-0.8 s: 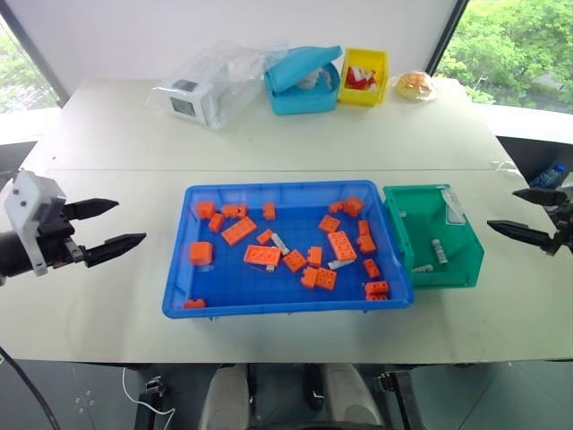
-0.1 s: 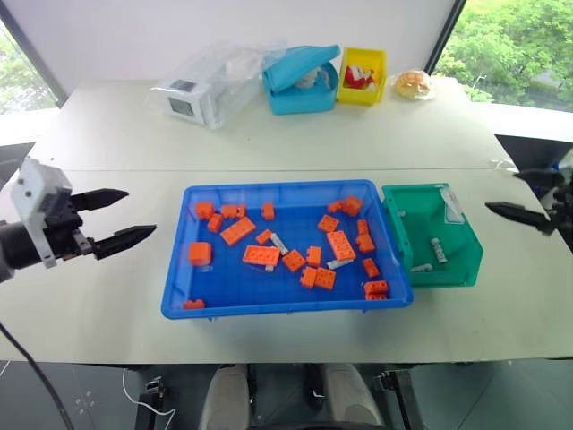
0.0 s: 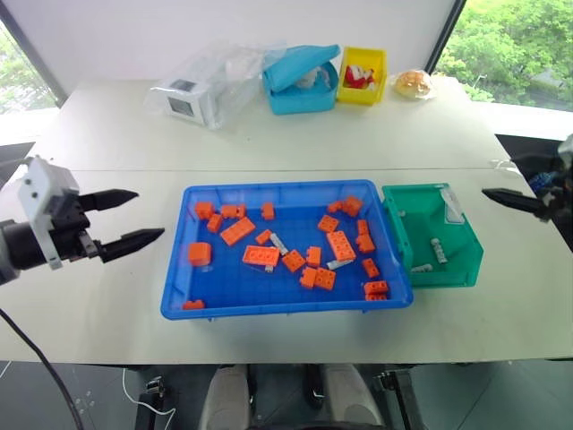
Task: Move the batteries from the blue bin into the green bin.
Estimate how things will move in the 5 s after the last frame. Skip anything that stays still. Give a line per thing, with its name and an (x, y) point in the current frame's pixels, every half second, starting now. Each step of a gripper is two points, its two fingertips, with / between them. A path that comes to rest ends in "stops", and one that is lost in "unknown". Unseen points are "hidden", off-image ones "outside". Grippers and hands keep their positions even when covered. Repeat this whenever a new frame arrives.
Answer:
grey battery: (271, 262) (271, 262) (271, 262) (271, 263) (272, 263) (272, 262) (273, 262) (303, 214) (362, 197) (424, 214) hidden
long orange brick: (261, 255) (261, 255) (261, 255) (260, 253) (247, 251) (235, 252) stops
left gripper: (139, 194)/(165, 230) (177, 219)/(189, 263) (191, 229)/(198, 275) (190, 224)/(198, 270) (197, 217)/(205, 263) (205, 214)/(213, 261) (205, 214)/(214, 261) (207, 213)/(216, 260) (212, 212)/(220, 257) (219, 209)/(227, 254) (222, 207)/(230, 252)
right gripper: (508, 160)/(482, 191) (346, 196)/(332, 230) (273, 226)/(264, 261) (267, 237)/(259, 265) (258, 235)/(250, 260) (261, 237)/(259, 267) (268, 246)/(283, 279) (299, 207)/(304, 225) (362, 190)/(356, 202) (376, 199)/(367, 219) (291, 213)/(283, 241)

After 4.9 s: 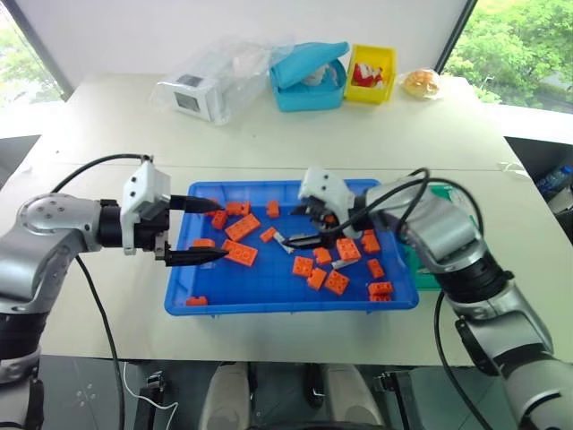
grey battery: (282, 243) (296, 230) (326, 204) (385, 230) hidden hidden hidden hidden hidden hidden hidden
grey battery: (341, 262) (341, 262) (341, 262) (341, 262) (341, 262) (343, 264) (343, 265) (341, 265) (343, 260) (343, 260) (344, 242)
long orange brick: (345, 245) (345, 245) (345, 245) (342, 245) (343, 245) (346, 247) (345, 246) (341, 244) (256, 231) (245, 237) (246, 238)
left gripper: (222, 207)/(230, 252) (223, 206)/(231, 251) (226, 205)/(234, 250) (235, 203)/(241, 247) (237, 204)/(242, 249) (234, 206)/(241, 252) (234, 205)/(242, 250) (237, 202)/(244, 246) (239, 199)/(245, 243) stops
right gripper: (289, 212)/(281, 243) (298, 214)/(293, 233) (325, 200)/(321, 209) (399, 191)/(385, 210) (380, 207)/(365, 229) (347, 225)/(334, 246) (345, 228)/(333, 248) (340, 228)/(331, 246) (274, 205)/(267, 231) (328, 230)/(330, 267) (345, 226)/(347, 253)

